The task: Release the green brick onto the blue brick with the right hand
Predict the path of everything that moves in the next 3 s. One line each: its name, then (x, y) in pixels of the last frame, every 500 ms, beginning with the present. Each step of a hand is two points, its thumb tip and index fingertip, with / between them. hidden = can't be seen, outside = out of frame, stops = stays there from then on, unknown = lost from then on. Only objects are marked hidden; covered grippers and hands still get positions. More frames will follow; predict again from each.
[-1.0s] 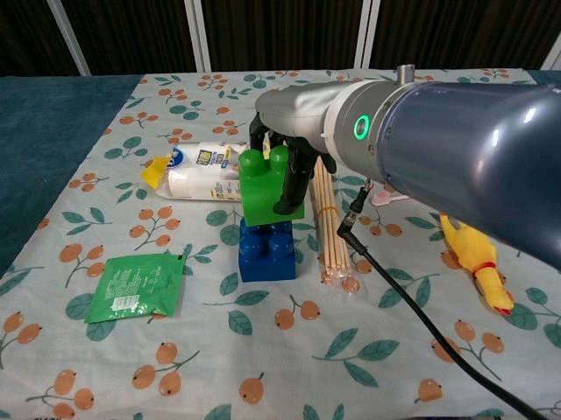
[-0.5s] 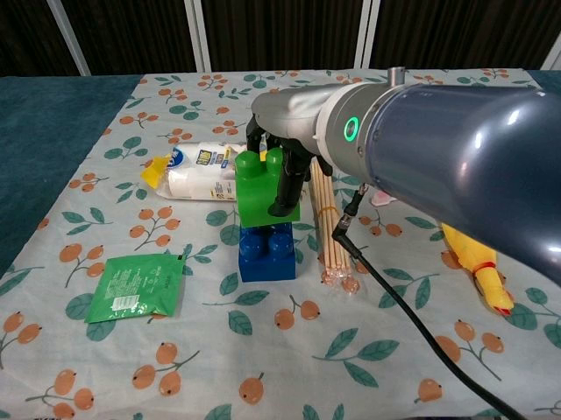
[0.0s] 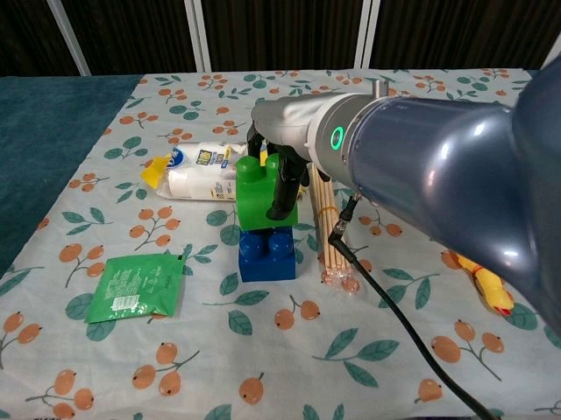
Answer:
green brick: (266, 192) (267, 199) (270, 207) (272, 211) (274, 204) (280, 192) (280, 192)
blue brick: (266, 249) (269, 250) (273, 254) (275, 257) (278, 250) (276, 232) (276, 232)
five-fingered robot hand: (273, 215)/(254, 163) (274, 222)/(255, 172) (277, 230)/(258, 181) (279, 235)/(260, 185) (286, 229)/(259, 167) (333, 216)/(290, 115) (450, 196)/(404, 84)

